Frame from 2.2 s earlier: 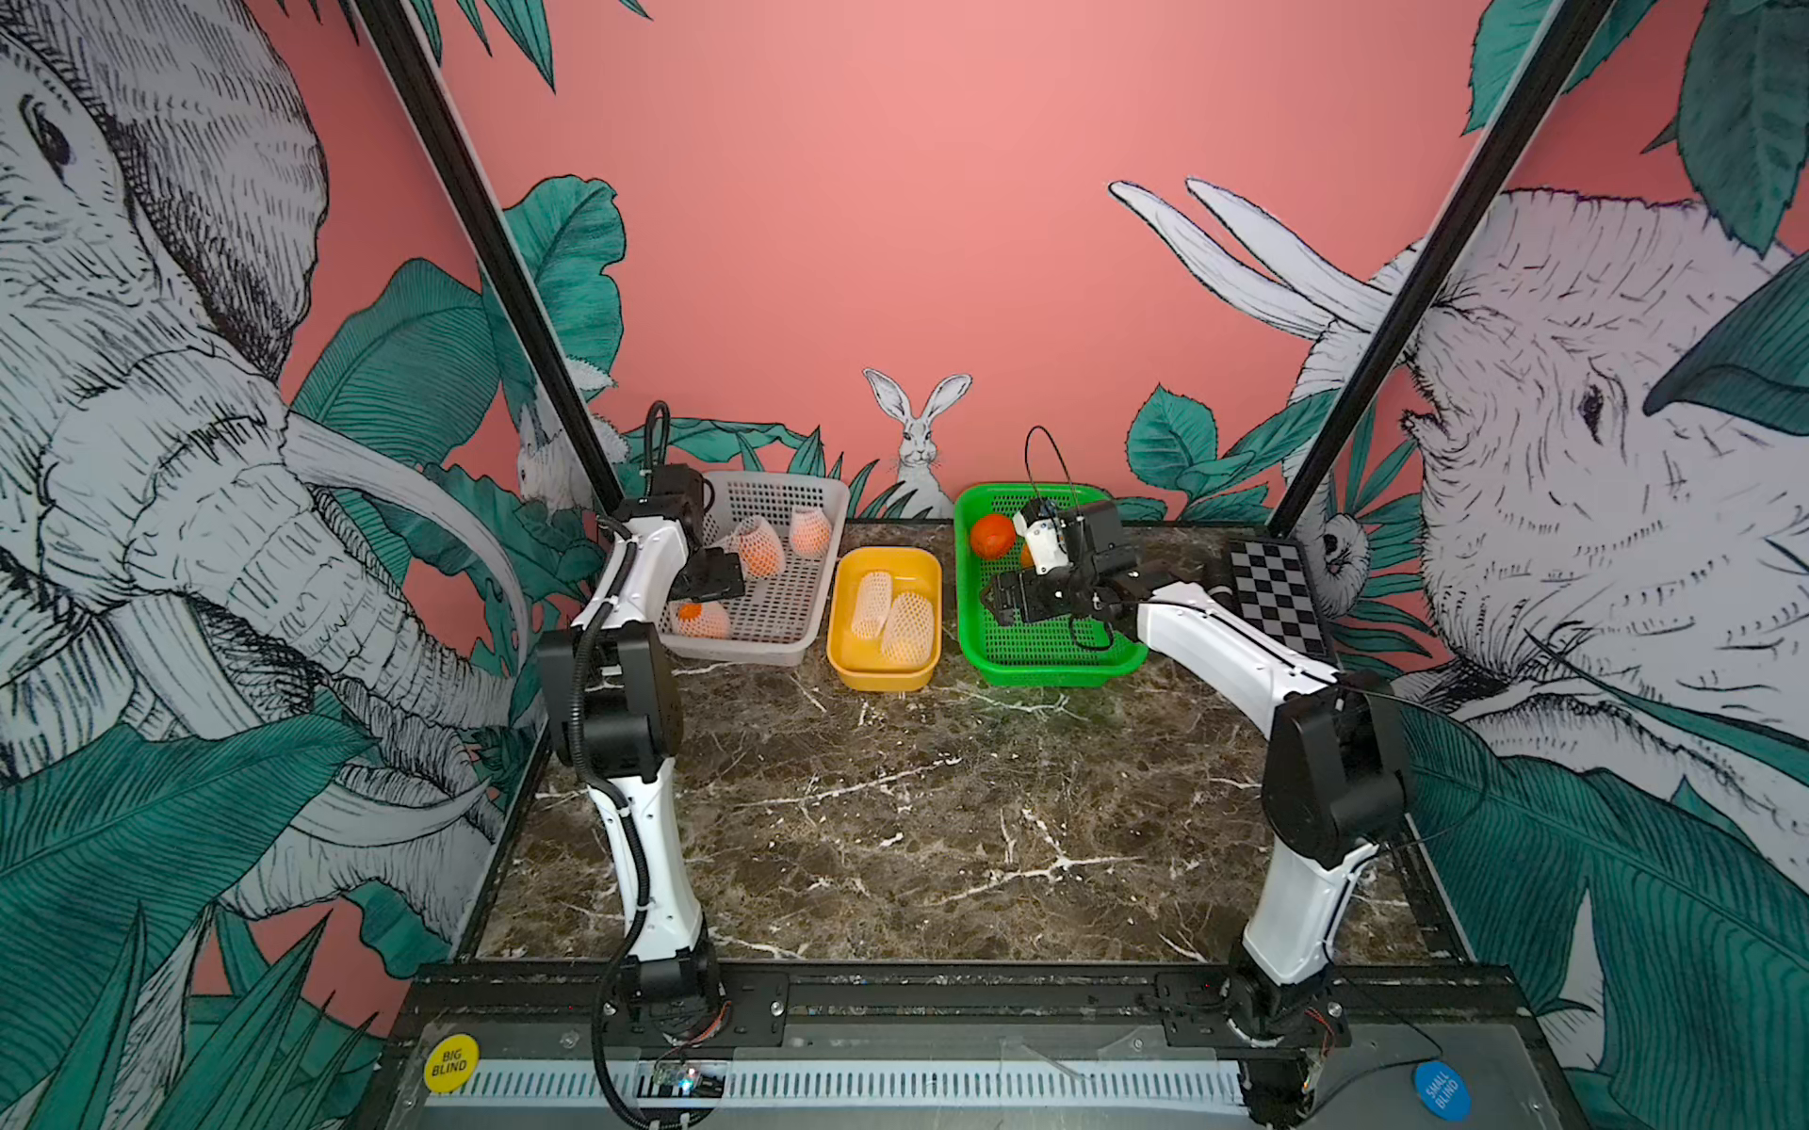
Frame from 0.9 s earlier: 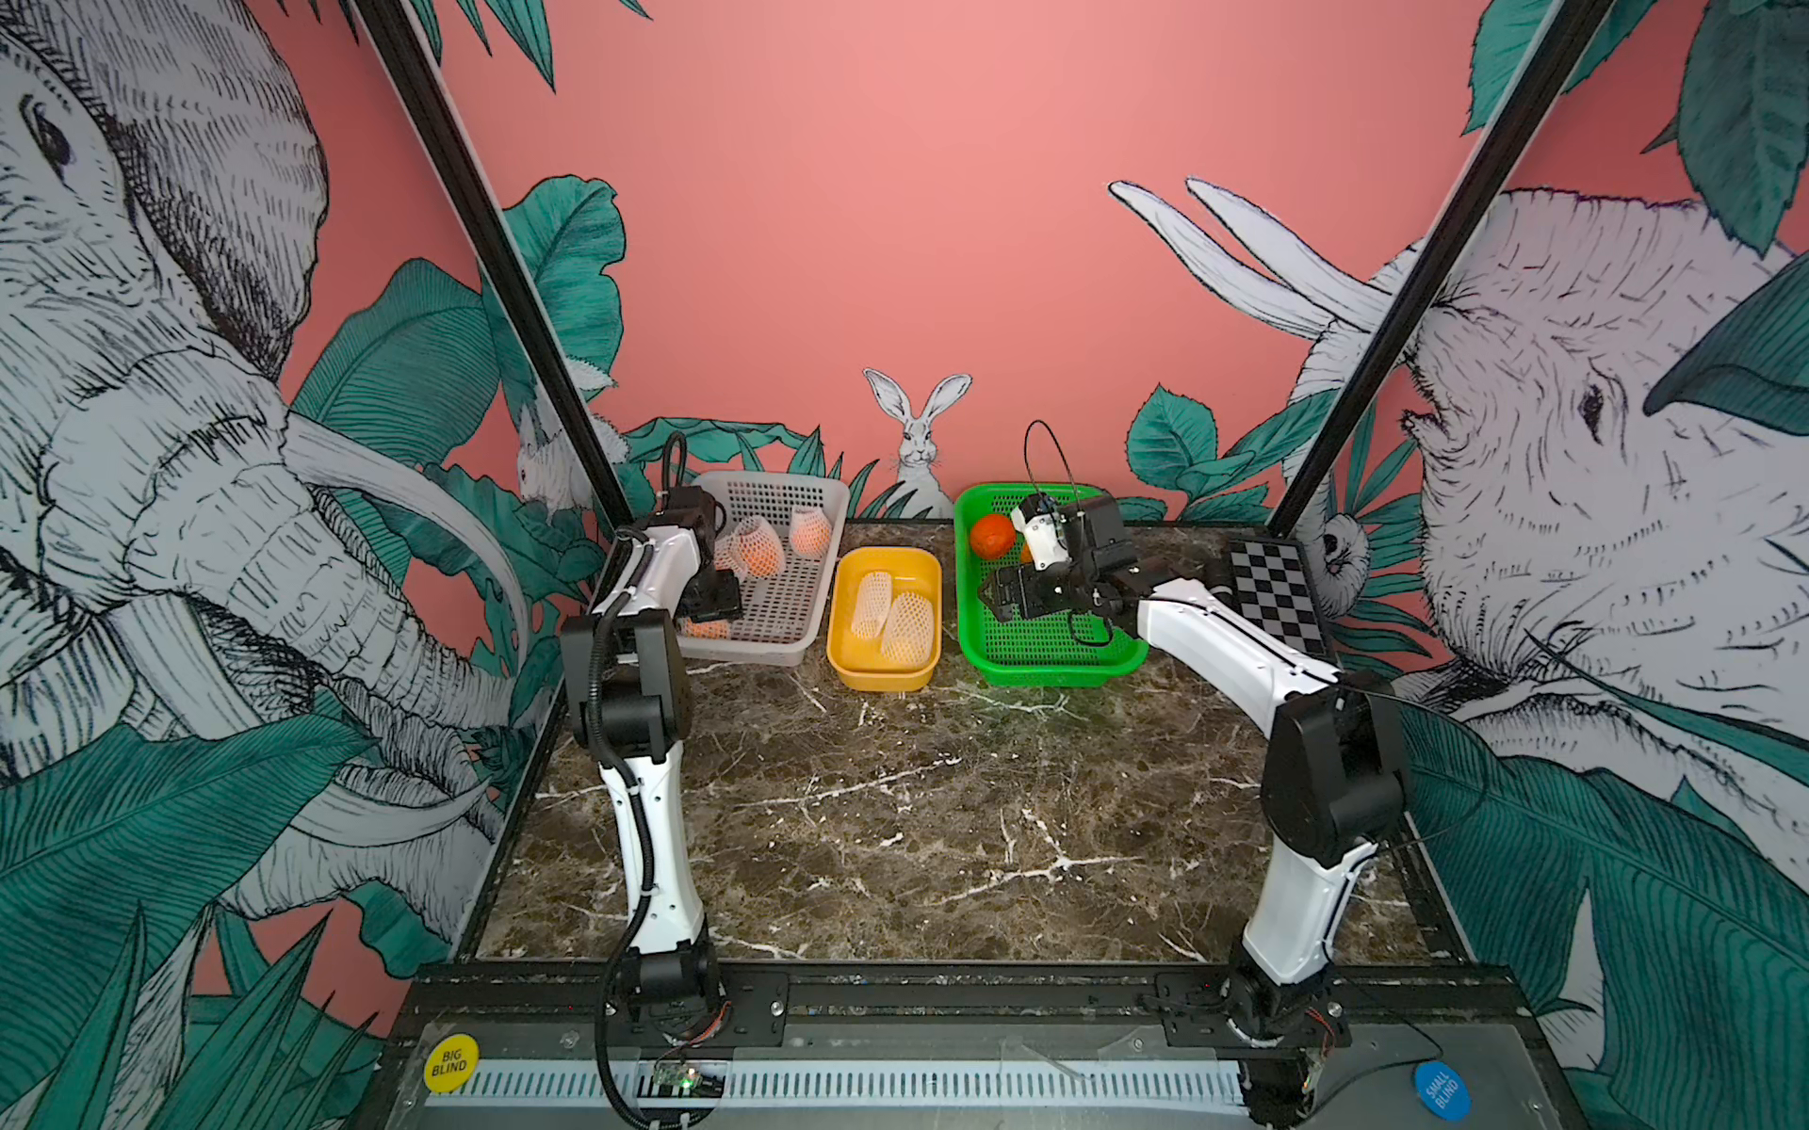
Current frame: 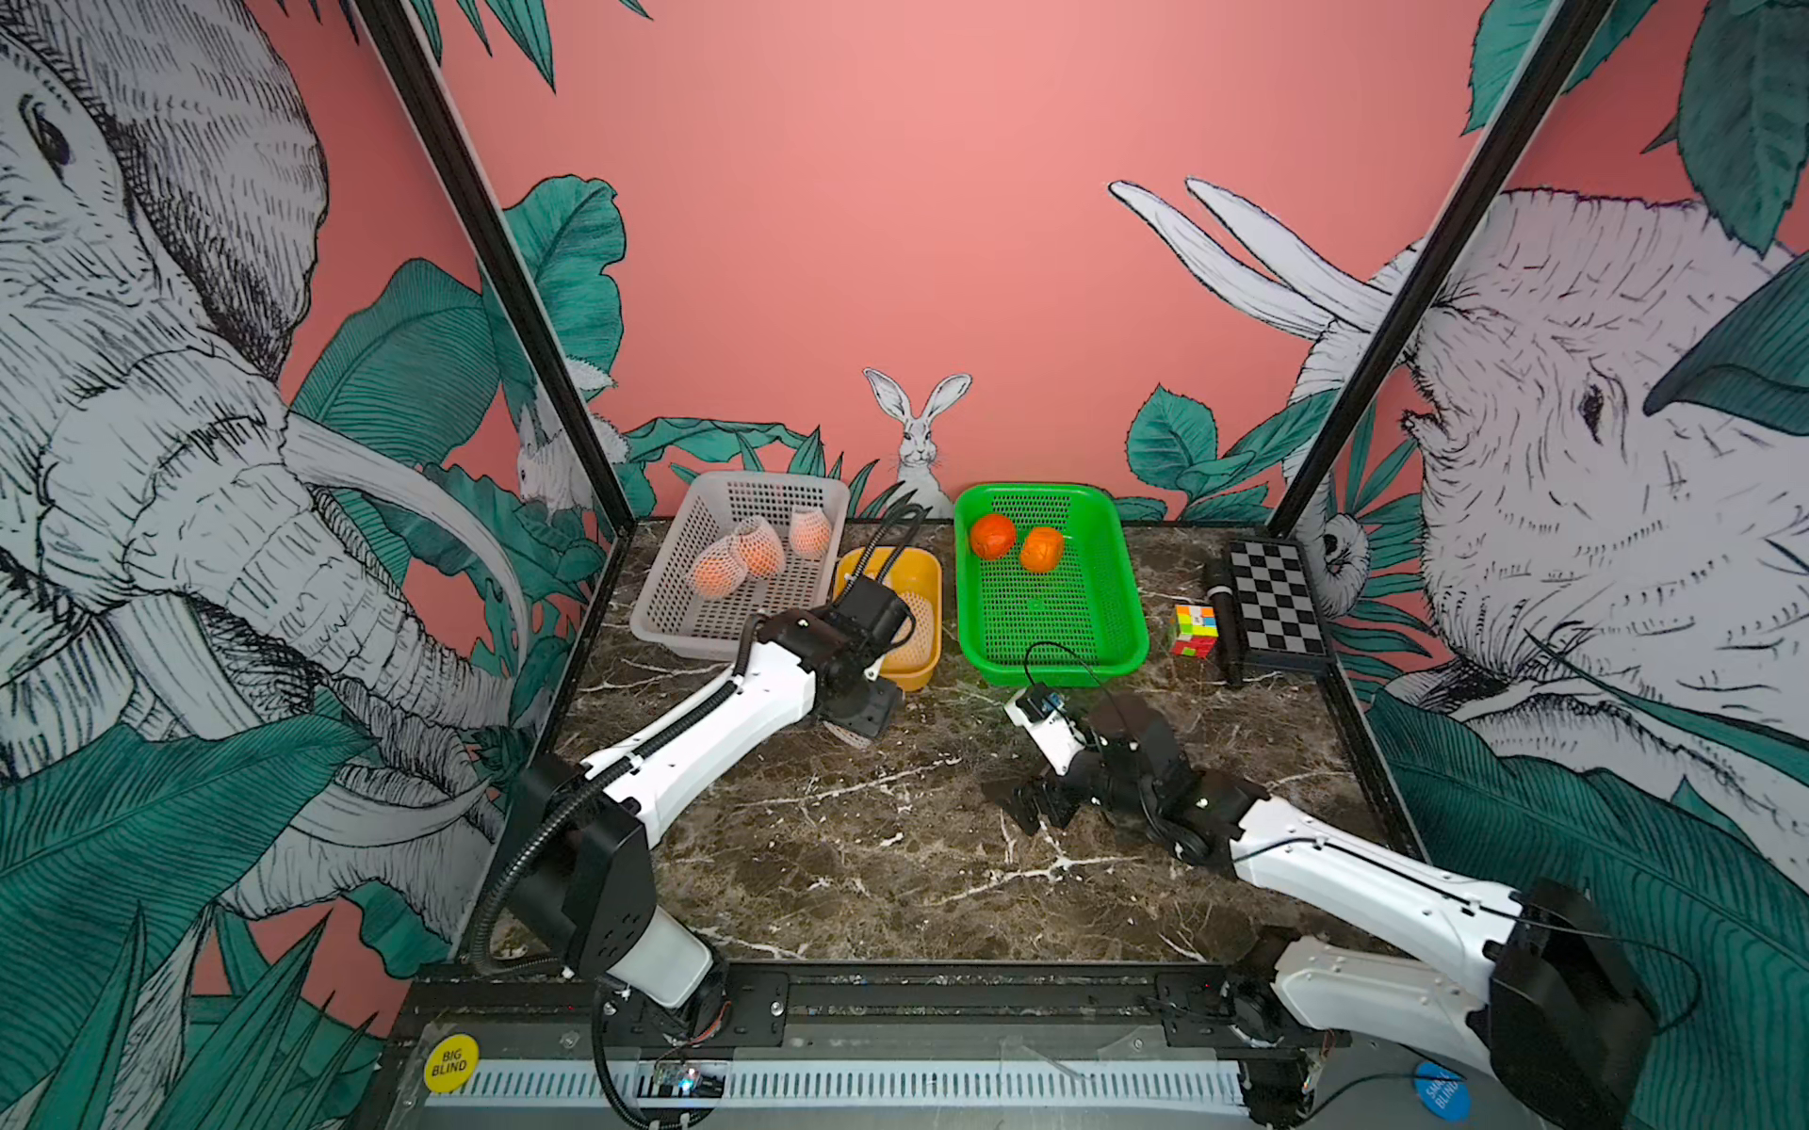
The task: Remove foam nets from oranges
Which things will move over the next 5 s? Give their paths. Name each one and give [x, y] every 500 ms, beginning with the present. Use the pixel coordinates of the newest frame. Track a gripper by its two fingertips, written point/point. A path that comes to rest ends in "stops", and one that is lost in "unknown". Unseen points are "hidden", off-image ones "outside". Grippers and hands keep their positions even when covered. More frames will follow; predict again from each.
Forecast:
orange: [854, 726] [893, 788] [896, 799] [898, 809] [904, 817] [911, 824] [918, 822] stops
white foam net: [854, 729] [893, 791] [896, 802] [898, 812] [904, 820] [911, 826] [918, 825] stops
left gripper: [879, 732]/[837, 718] [919, 802]/[876, 777] [924, 815]/[881, 787] [930, 828]/[886, 798] [936, 836]/[890, 804] [940, 841]/[895, 807] [940, 852]/[898, 815] stops
right gripper: [1015, 825]/[986, 783] [1046, 864]/[1012, 819] [1042, 862]/[1010, 817] [1039, 860]/[1007, 815] [1037, 859]/[1006, 814] [1037, 859]/[1006, 814] [1031, 862]/[997, 821] [1010, 852]/[976, 815] [992, 847]/[963, 809] stops

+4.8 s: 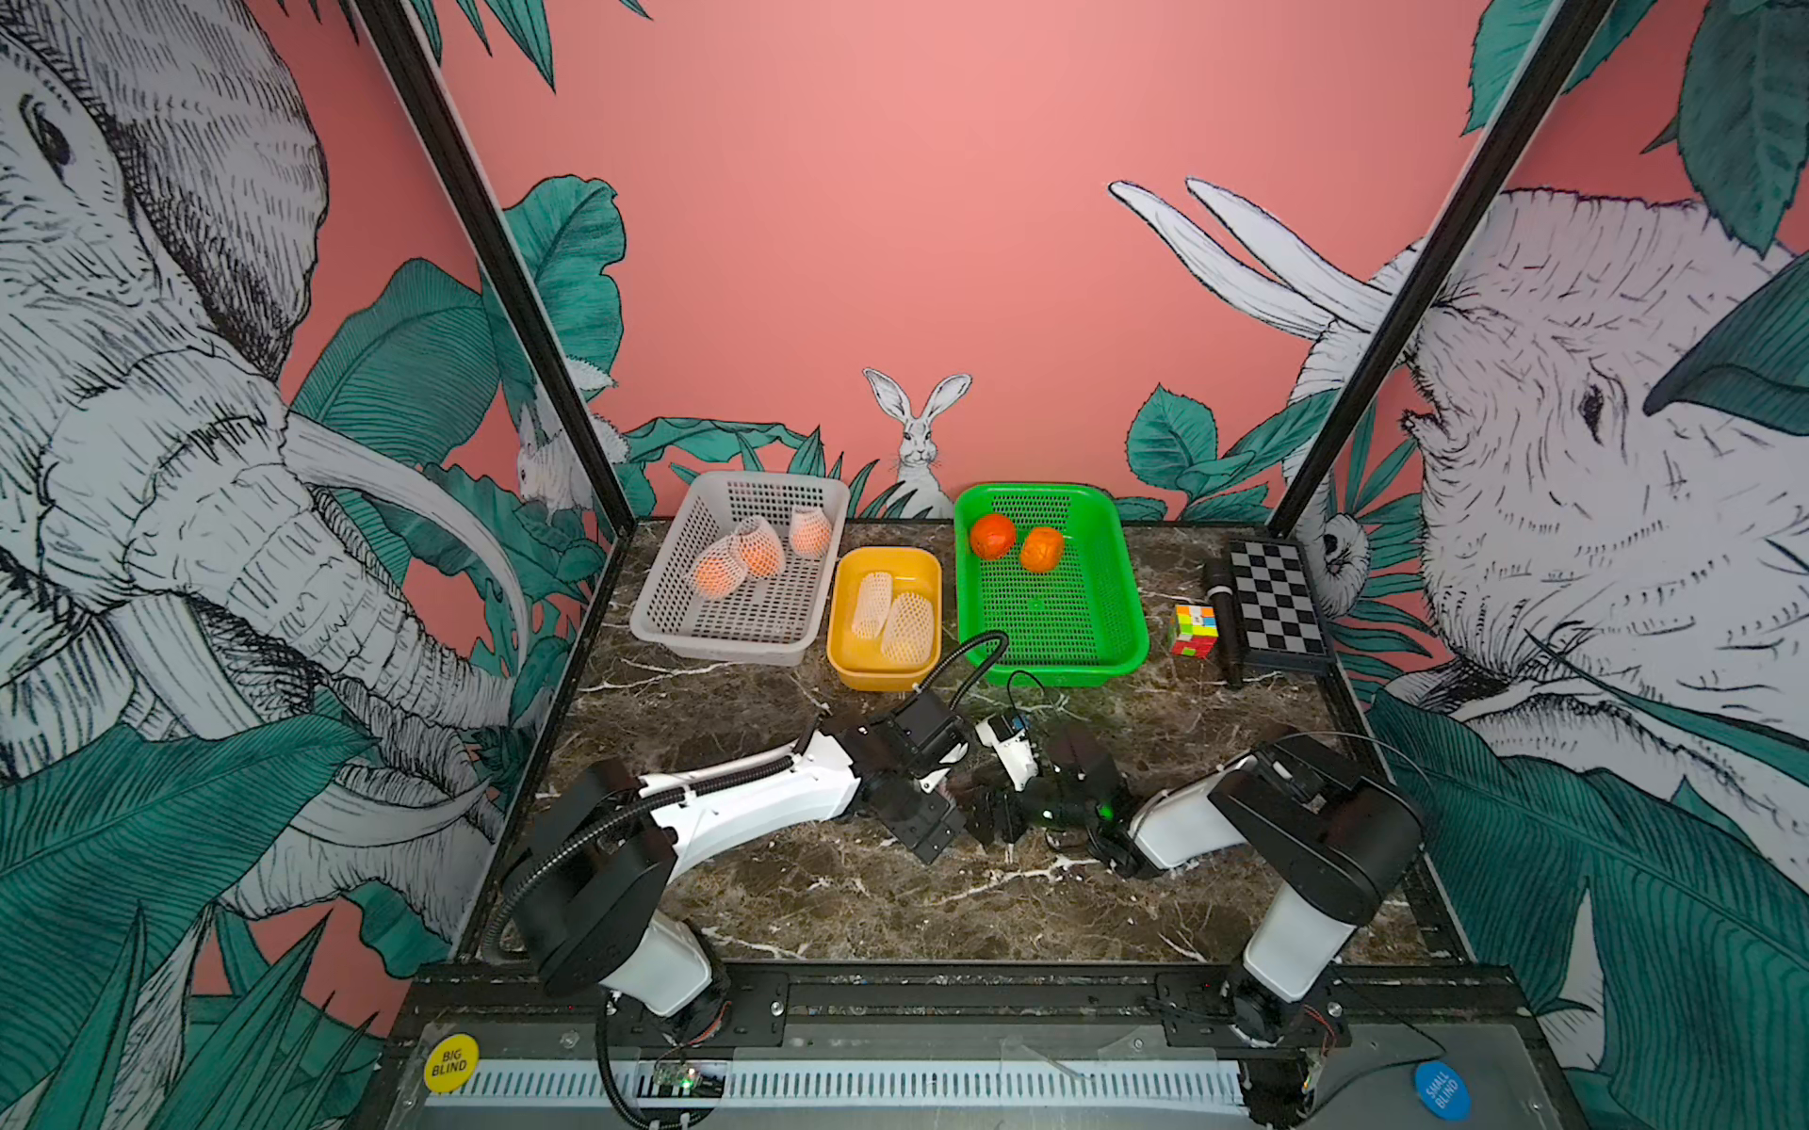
orange: [922, 816] [927, 811] [917, 809] [906, 807] [896, 805] [896, 805] [896, 805] [896, 805] [909, 801] [945, 805] [967, 817]
white foam net: [922, 819] [927, 814] [917, 813] [906, 812] [896, 811] [897, 809] [899, 808] [896, 808] [909, 804] [946, 808] [969, 820]
left gripper: [936, 856]/[902, 819] [927, 862]/[910, 811] [912, 829]/[900, 786] [897, 796]/[889, 762] [882, 763]/[879, 737] [878, 760]/[873, 734] [873, 757]/[868, 732] [871, 755]/[865, 732] [869, 754]/[863, 732] [877, 755]/[871, 734] [893, 756]/[887, 734]
right gripper: [981, 842]/[955, 802] [981, 842]/[953, 802] [964, 841]/[936, 807] [947, 840]/[919, 812] [930, 839]/[902, 816] [933, 846]/[909, 811] [936, 853]/[916, 805] [924, 846]/[904, 800] [935, 843]/[915, 799] [968, 851]/[951, 807] [987, 867]/[974, 818]

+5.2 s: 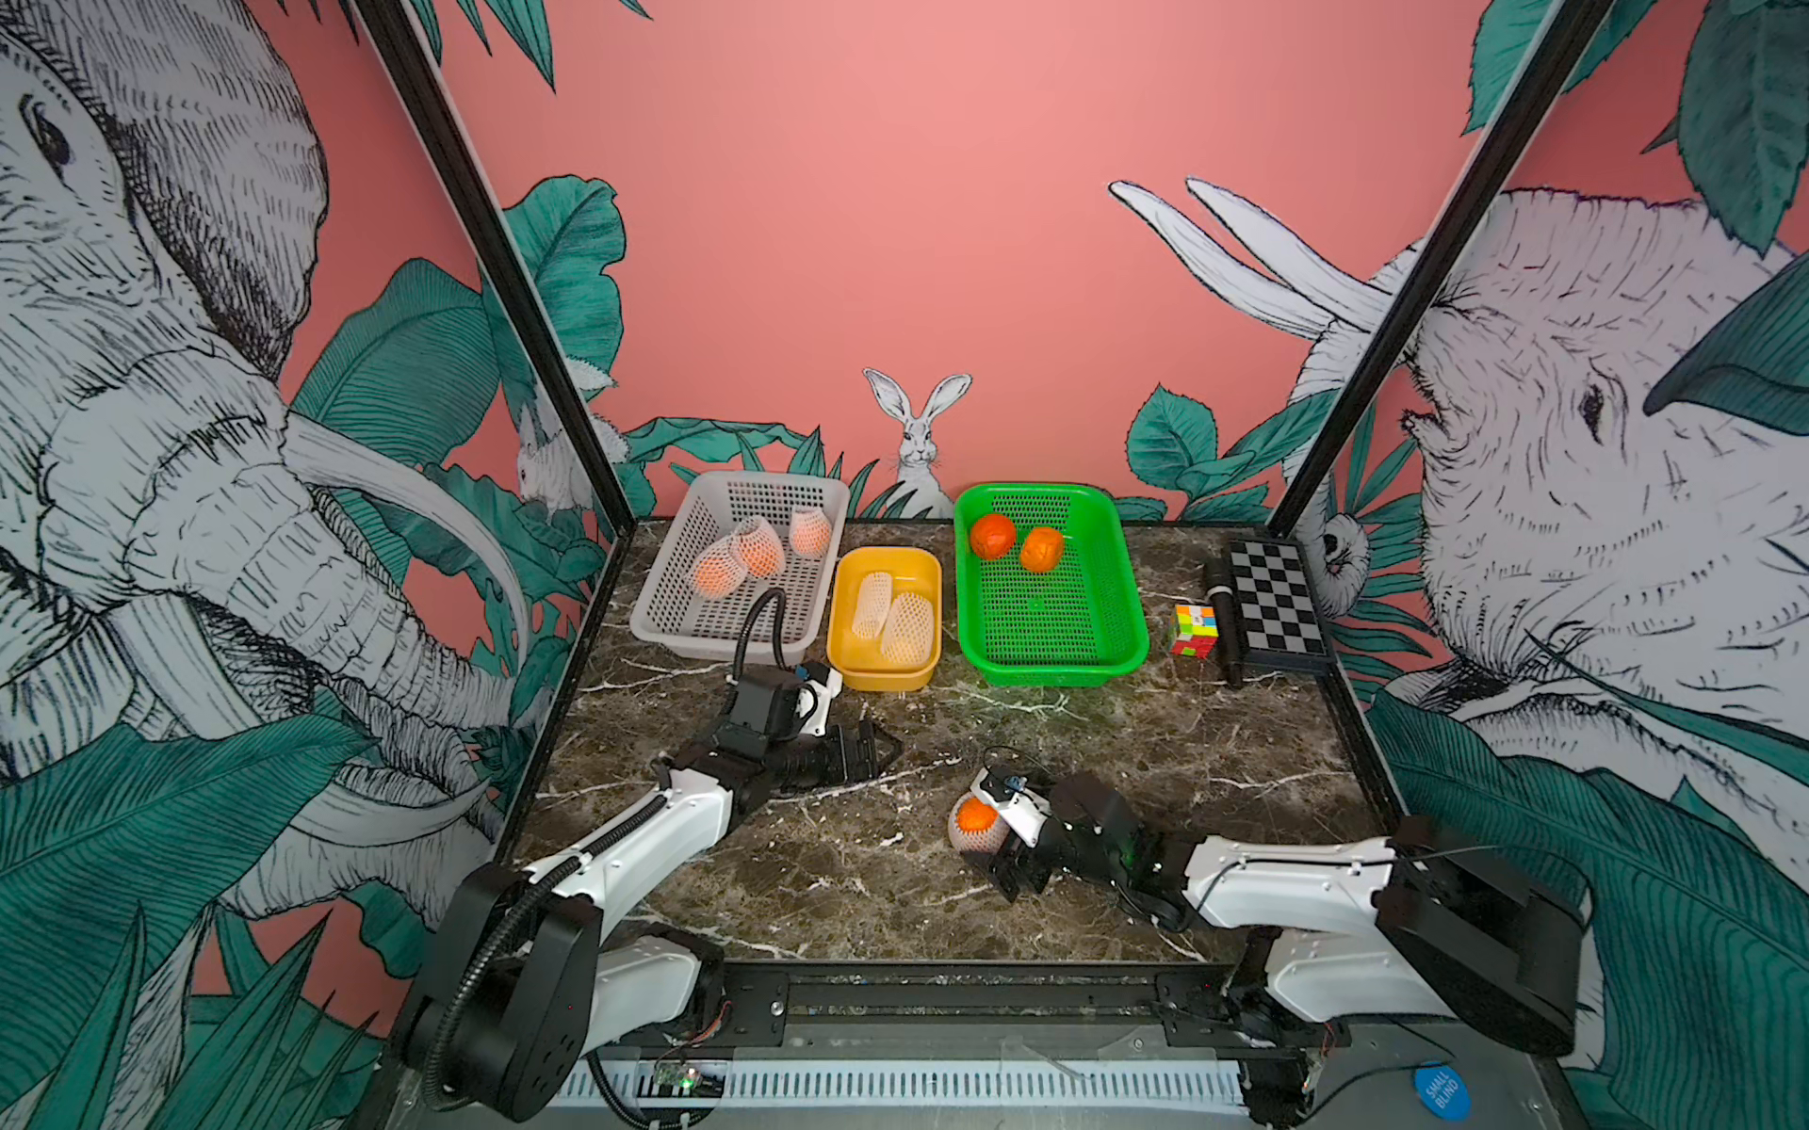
white foam net: [978, 825] [978, 826] [978, 827] [978, 828] [980, 818] [976, 784] [978, 755] [975, 757] [950, 729] [891, 627] [882, 627]
left gripper: [899, 757]/[893, 734] [904, 759]/[898, 736] [908, 761]/[903, 738] [913, 763]/[907, 740] [915, 759]/[911, 736] [919, 749]/[922, 723] [945, 760]/[951, 733] [956, 758]/[964, 740] [934, 727]/[939, 712] [880, 626]/[884, 609] [871, 619]/[879, 602]
right gripper: [995, 873]/[984, 822] [996, 863]/[982, 820] [997, 852]/[980, 818] [998, 842]/[978, 816] [1003, 823]/[984, 801] [1000, 780]/[985, 762] [997, 737]/[988, 723] [991, 738]/[982, 723] [994, 741]/[984, 722] [1025, 743]/[1005, 714] [1020, 740]/[1001, 712]

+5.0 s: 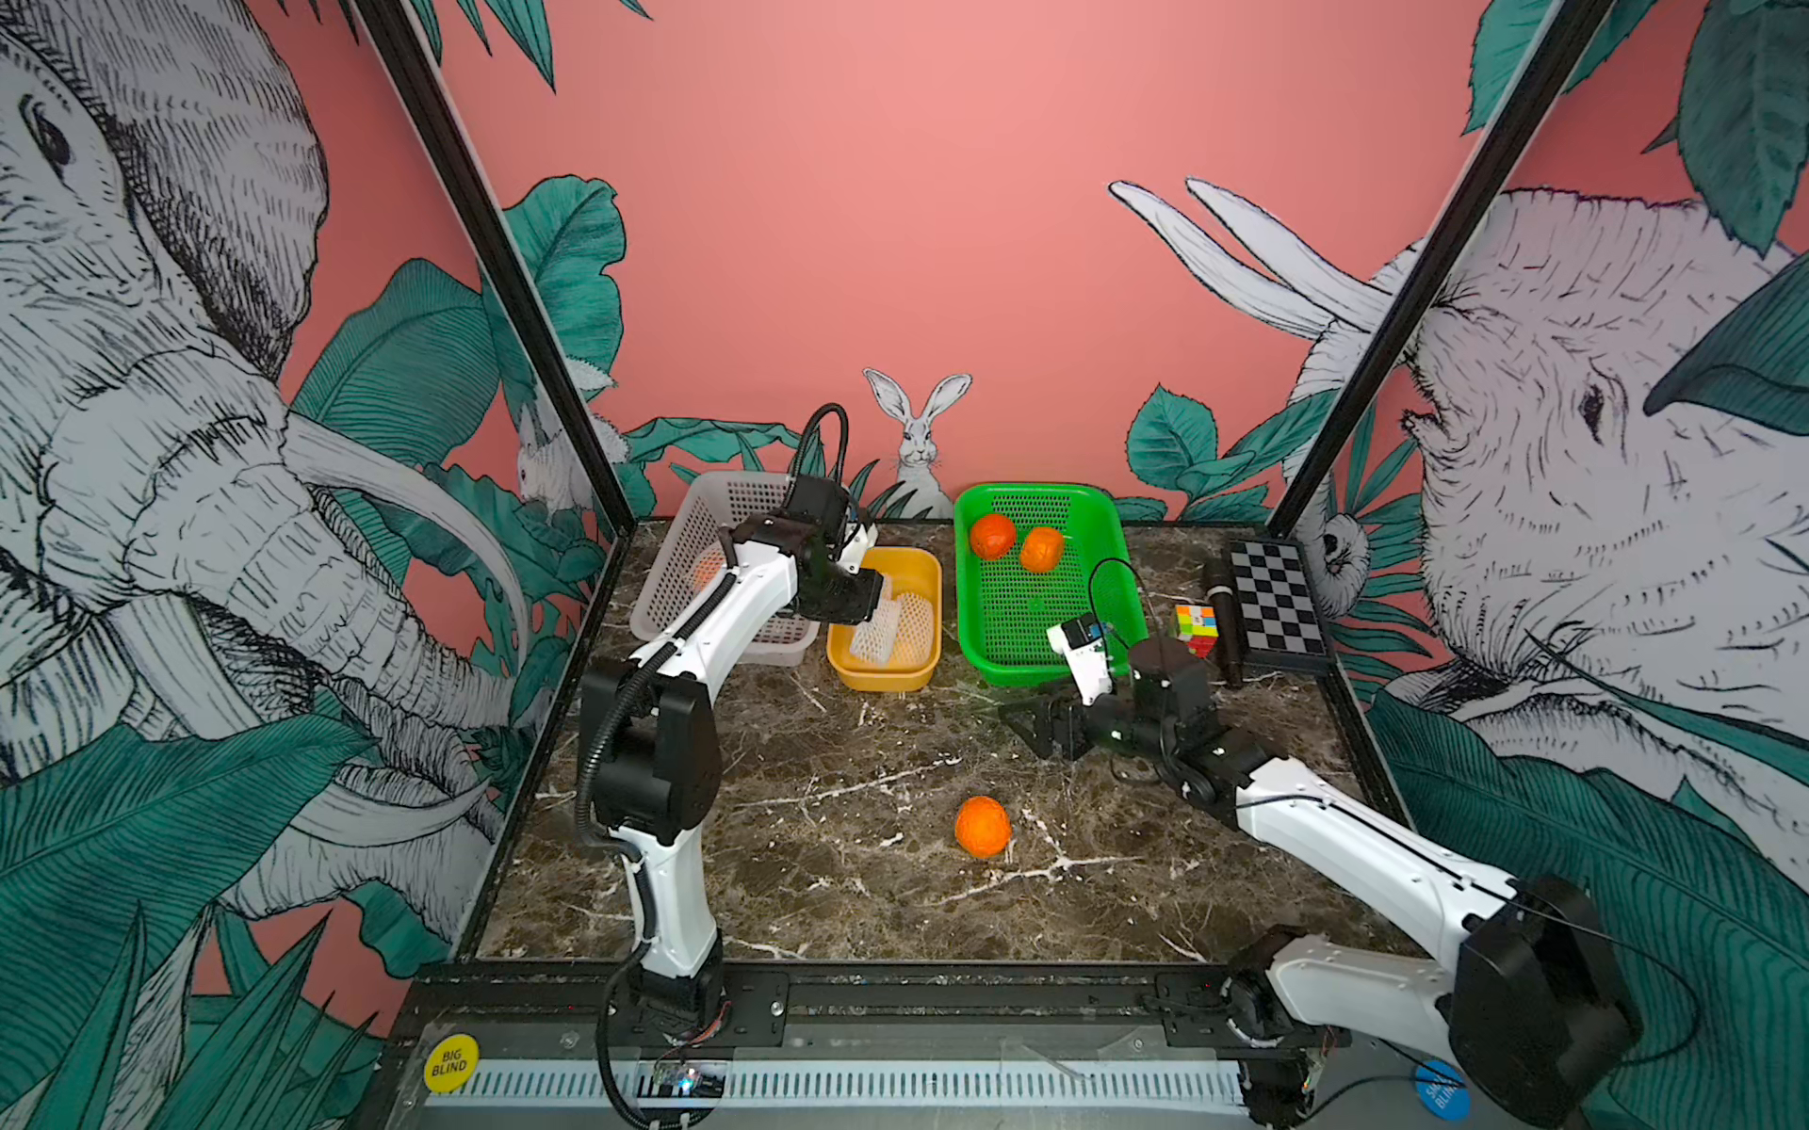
left gripper: [871, 619]/[879, 602] [869, 624]/[881, 609] [875, 633]/[889, 619] [882, 634]/[897, 617] [878, 631]/[895, 614] [881, 635]/[898, 618] [905, 653]/[918, 628] [919, 659]/[930, 631] [918, 650]/[931, 621] [909, 674]/[923, 645] [897, 725]/[911, 693]
right gripper: [1020, 740]/[1001, 712] [1014, 737]/[994, 711] [1012, 734]/[992, 706] [1012, 734]/[992, 706] [1011, 732]/[991, 704] [1007, 724]/[987, 696] [1006, 725]/[986, 697] [1006, 726]/[986, 698] [1008, 729]/[988, 701] [1006, 765]/[989, 732] [1002, 820]/[987, 779]

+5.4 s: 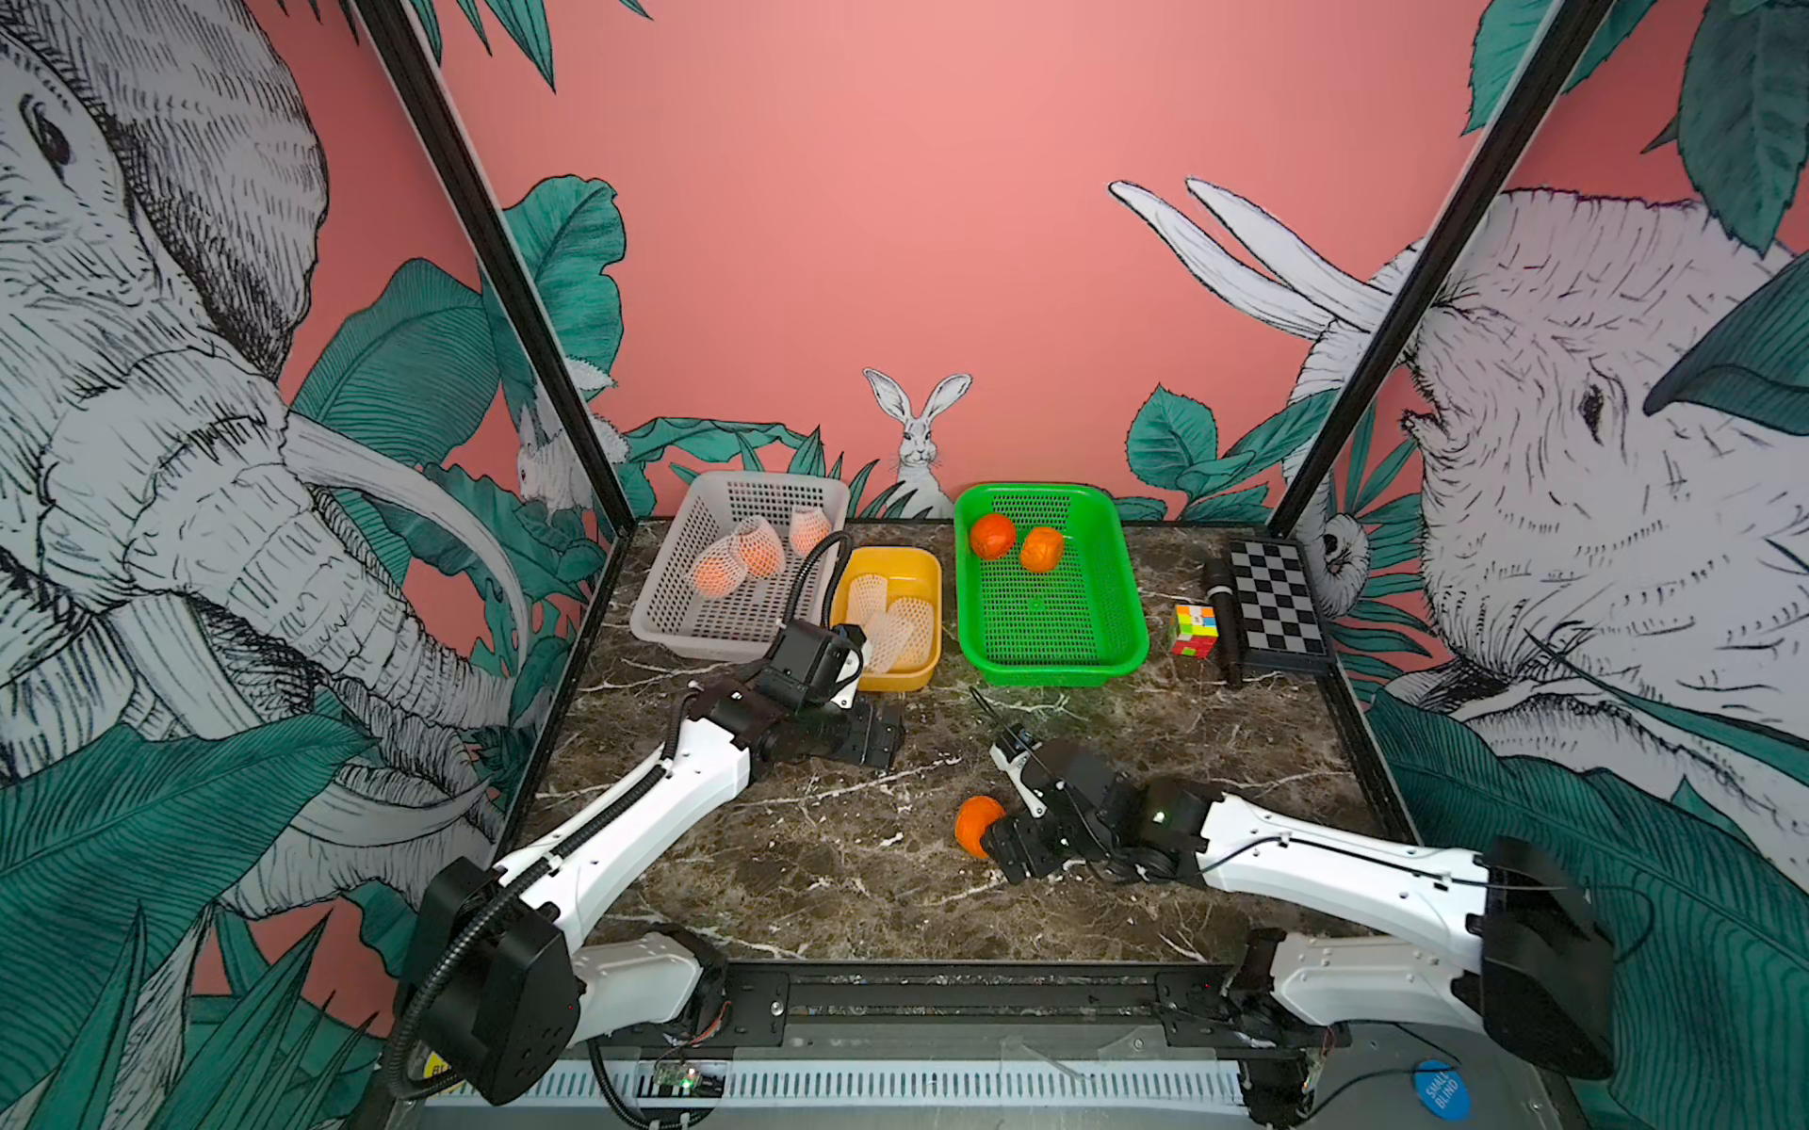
orange: [981, 828] [981, 828] [978, 825] [987, 820] [1030, 681] [1018, 598] [998, 569] stops
left gripper: [887, 766]/[902, 732] [885, 780]/[899, 743] [880, 773]/[896, 738] [879, 769]/[896, 735] [879, 703]/[887, 669] [877, 653]/[883, 619] [875, 635]/[881, 601] [872, 633]/[878, 599] [869, 634]/[875, 600] [864, 636]/[870, 602] [858, 643]/[864, 609]
right gripper: [998, 864]/[986, 816] [967, 862]/[961, 811] [964, 859]/[961, 808] [977, 854]/[970, 806] [1022, 715]/[1011, 674] [1007, 626]/[998, 590] [987, 593]/[978, 559] [981, 588]/[972, 554] [982, 587]/[973, 552] [985, 586]/[976, 549] [1003, 601]/[994, 567]

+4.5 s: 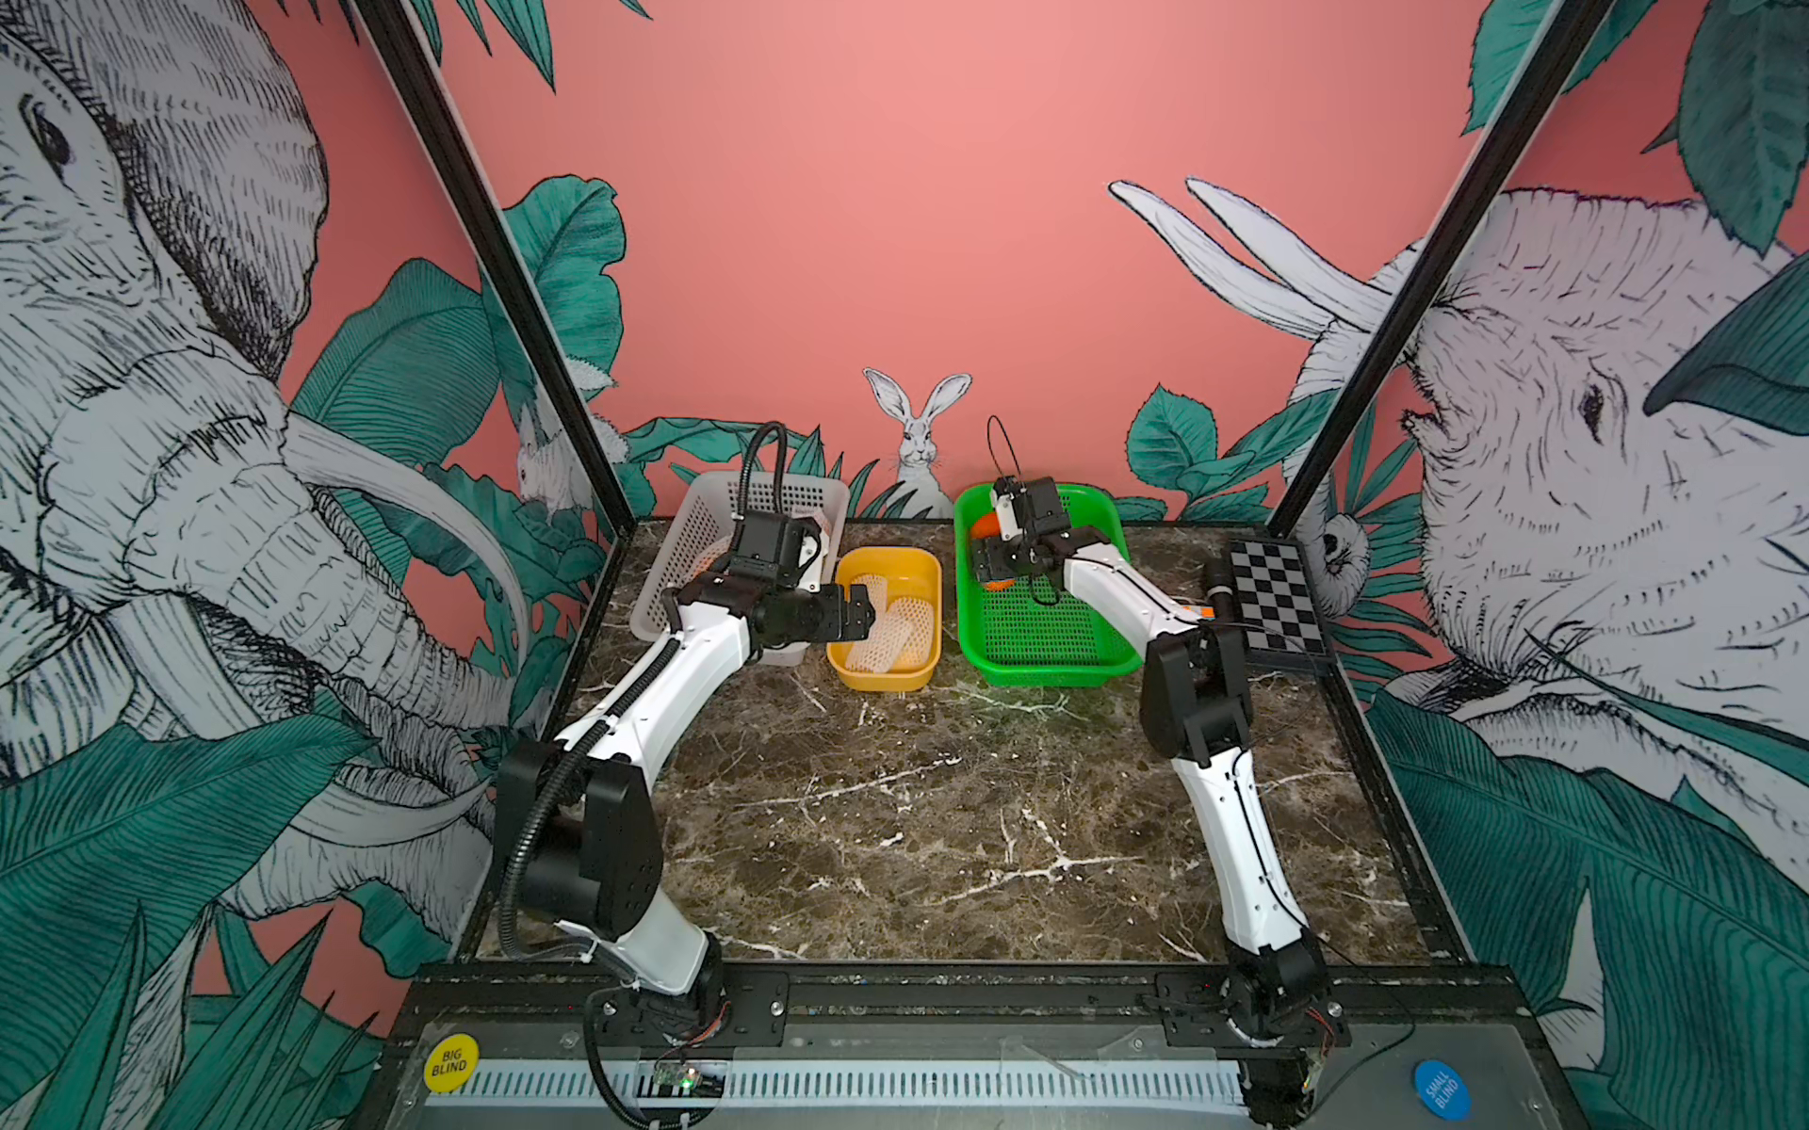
left gripper: [865, 636]/[871, 602] [858, 642]/[864, 608] [850, 644]/[855, 610] [819, 628]/[822, 597] [786, 615]/[794, 584] [769, 609]/[774, 578] [758, 607]/[754, 577] [747, 605]/[733, 576] [745, 600]/[722, 578] [743, 596]/[712, 579] [739, 600]/[702, 587]
right gripper: [984, 585]/[975, 548] [1002, 600]/[993, 566] [997, 593]/[989, 562] [988, 599]/[980, 566] [982, 672]/[971, 636] [982, 691]/[969, 654] stops

